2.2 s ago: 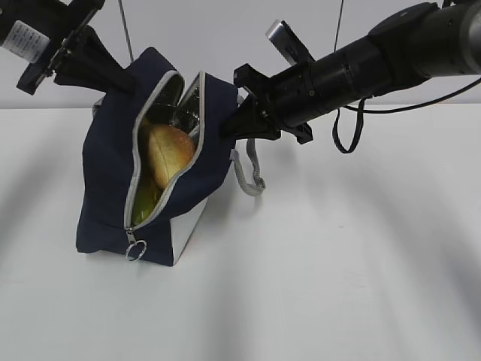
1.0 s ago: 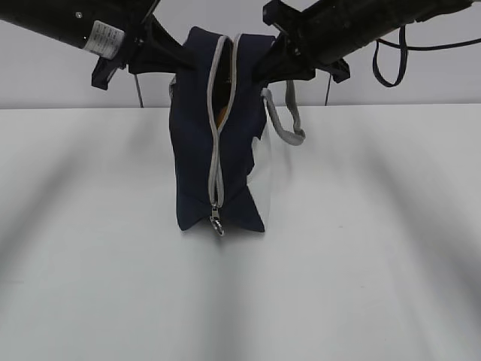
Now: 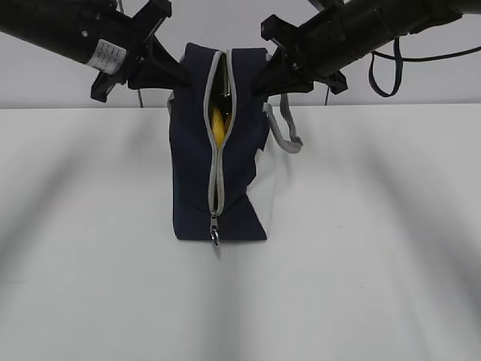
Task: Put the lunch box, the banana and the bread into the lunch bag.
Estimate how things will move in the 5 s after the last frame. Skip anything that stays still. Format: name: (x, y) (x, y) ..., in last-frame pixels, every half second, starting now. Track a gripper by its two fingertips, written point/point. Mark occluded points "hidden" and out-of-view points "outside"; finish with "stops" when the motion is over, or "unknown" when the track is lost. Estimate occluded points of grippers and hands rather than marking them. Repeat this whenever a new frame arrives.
robot's left gripper: (191, 82)/(192, 81) (188, 86)/(192, 82) (151, 72)/(166, 54) (78, 55)/(101, 42) (31, 78)/(56, 65) (6, 134)/(32, 124) (9, 125)/(35, 115) (13, 129)/(40, 119) stops
robot's right gripper: (254, 92)/(255, 92) (249, 94)/(255, 97) (257, 81)/(279, 88) (265, 49)/(295, 44) (237, 103)/(268, 89) (286, 231)/(313, 212) (266, 246)/(290, 224) (235, 250)/(257, 227) (221, 255)/(238, 238) (213, 252)/(228, 237) (216, 238)/(219, 235)

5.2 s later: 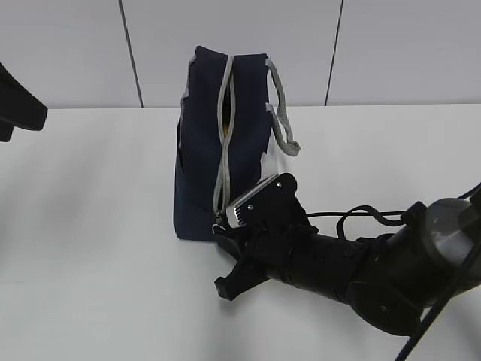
navy lunch bag: (225, 147) (225, 147) (225, 147) (225, 145) (225, 143) (223, 143) (221, 143) (218, 142) (215, 140) (213, 138) (214, 135)
robot's left gripper: (14, 129)/(40, 119) (14, 129)/(40, 119) (14, 129)/(40, 119) (14, 129)/(40, 119) (15, 129)/(41, 118) (16, 128)/(42, 118) (15, 129)/(41, 119) (15, 128)/(41, 119) (15, 128)/(41, 118) (16, 127)/(41, 118) (24, 113)/(48, 103)
robot's right gripper: (220, 239)/(220, 239) (218, 244)/(218, 244) (213, 234)/(213, 234) (203, 223)/(203, 223) (212, 203)/(212, 203) (192, 194)/(192, 194) (187, 179)/(187, 179) (191, 165)/(191, 165) (183, 122)/(183, 122) (184, 80)/(184, 80) (197, 50)/(197, 50)

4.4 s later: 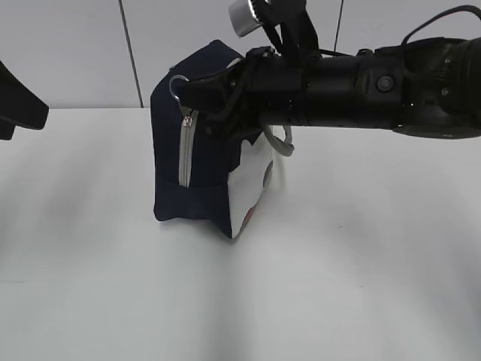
navy lunch bag: (213, 138) (213, 136) (214, 134) (215, 131) (216, 129) (217, 126) (217, 128) (217, 132) (216, 134) stops
robot's left gripper: (15, 127)/(41, 118) (17, 123)/(43, 114) (47, 107)/(69, 98) (96, 100)/(114, 95) (132, 99)/(146, 98) (150, 96)/(162, 98) (165, 93)/(176, 93) (175, 98)/(184, 98) (177, 102)/(183, 103) (180, 105)/(180, 105) (179, 110)/(180, 110)
robot's right gripper: (183, 92)/(183, 92) (190, 55)/(190, 55) (204, 45)/(204, 45) (206, 46)/(206, 46) (213, 27)/(213, 27) (214, 27)/(214, 27) (214, 29)/(214, 29) (213, 35)/(213, 35) (213, 34)/(213, 34) (213, 33)/(213, 33) (209, 21)/(209, 21)

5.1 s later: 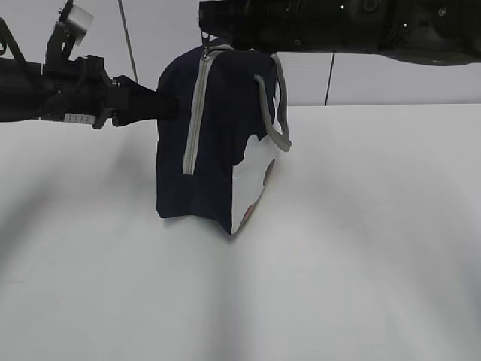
navy lunch bag: (215, 135) (215, 138) (216, 139) (213, 139) (213, 142) (211, 147) (210, 152) stops
robot's left gripper: (179, 110)/(180, 110) (179, 116)/(179, 116) (179, 122)/(179, 122) (180, 129)/(180, 129) (180, 133)/(180, 133) (179, 139)/(179, 139) (177, 146)/(177, 146) (177, 147)/(177, 147) (176, 150)/(176, 150) stops
robot's right gripper: (210, 18)/(210, 18) (225, 9)/(225, 9) (251, 0)/(251, 0) (232, 5)/(232, 5) (225, 15)/(225, 15) (218, 35)/(218, 35) (218, 42)/(218, 42) (219, 22)/(219, 22) (231, 37)/(231, 37) (235, 42)/(235, 42) (237, 45)/(237, 45)

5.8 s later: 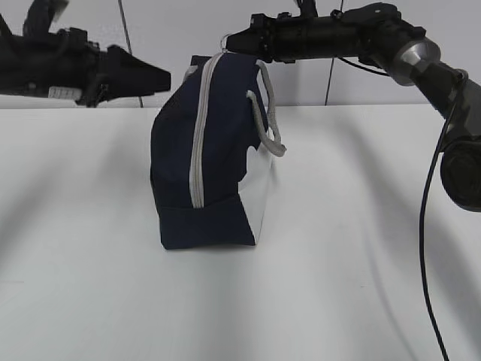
navy lunch bag: (212, 153) (212, 153) (212, 153) (215, 154) (216, 154) (219, 152) (225, 148) (224, 150) (224, 151) stops
robot's left gripper: (160, 88)/(172, 85) (162, 31)/(176, 17) (194, 58)/(205, 49) (203, 61)/(213, 52) (206, 62)/(211, 59) (207, 60)/(208, 60) (208, 46)/(208, 46) (209, 50)/(209, 50) (208, 52)/(208, 52) stops
robot's right gripper: (232, 43)/(232, 43) (232, 42)/(232, 42) (232, 43)/(232, 43) (232, 43)/(232, 43) (232, 43)/(232, 43) (232, 43)/(232, 43) (231, 41)/(231, 41) (231, 43)/(231, 43) (233, 49)/(233, 49) (235, 81)/(235, 81) (236, 85)/(236, 85)

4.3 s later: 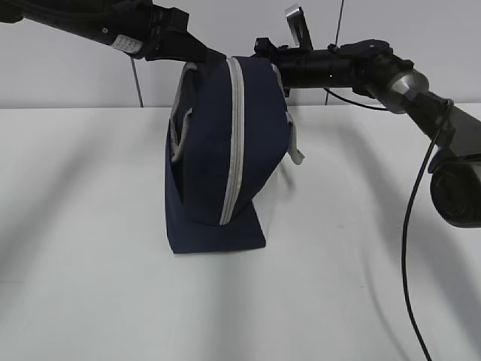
robot's left gripper: (207, 54)/(207, 54) (207, 56)/(207, 56) (204, 55)/(213, 52) (197, 50)/(218, 40) (184, 59)/(208, 50) (163, 77)/(188, 71) (127, 64)/(156, 56) (63, 114)/(95, 109) outside outside outside
robot's right gripper: (234, 71)/(234, 71) (236, 85)/(236, 85) (238, 82)/(244, 88) (238, 69)/(254, 79) (232, 47)/(247, 54) (257, 24)/(272, 38) (274, 33)/(292, 47) (303, 35)/(328, 48) (321, 48)/(354, 57) (366, 65)/(407, 68) (400, 83)/(444, 84)

